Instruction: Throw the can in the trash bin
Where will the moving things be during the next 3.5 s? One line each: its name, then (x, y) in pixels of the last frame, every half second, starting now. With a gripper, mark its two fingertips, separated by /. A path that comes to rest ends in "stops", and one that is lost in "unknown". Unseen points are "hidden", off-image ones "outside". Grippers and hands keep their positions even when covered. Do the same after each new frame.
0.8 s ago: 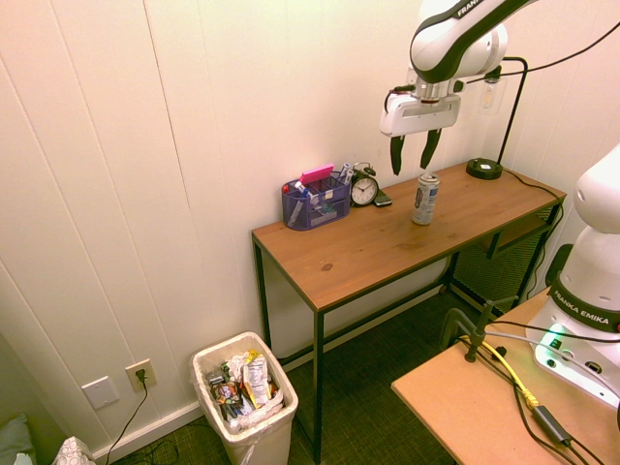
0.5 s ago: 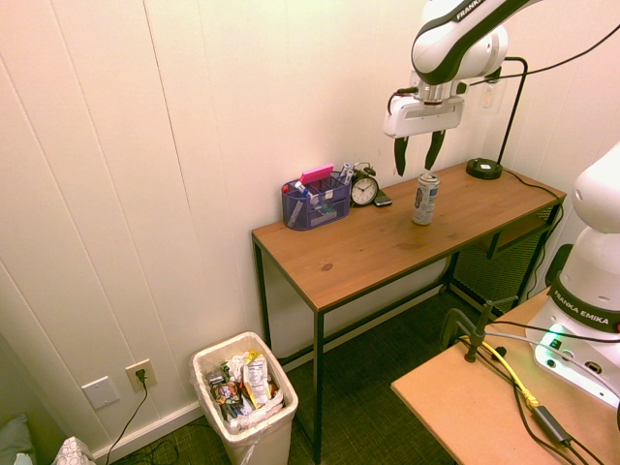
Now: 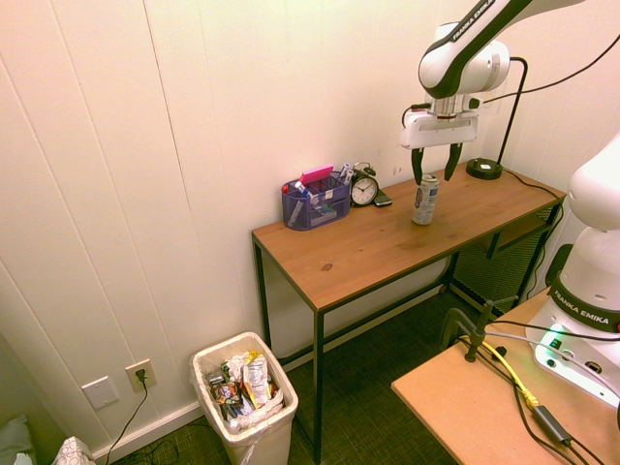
silver and blue drink can: (425, 200) (425, 200) (425, 200) (424, 198) (398, 170) (309, 197) (255, 230) (253, 303)
robot gripper: (418, 185)/(447, 181) (419, 190)/(448, 188) (411, 190)/(438, 187) (417, 191)/(437, 187) (391, 163)/(414, 156) (299, 193)/(319, 178) (244, 228)/(261, 210) (232, 237)/(252, 220)

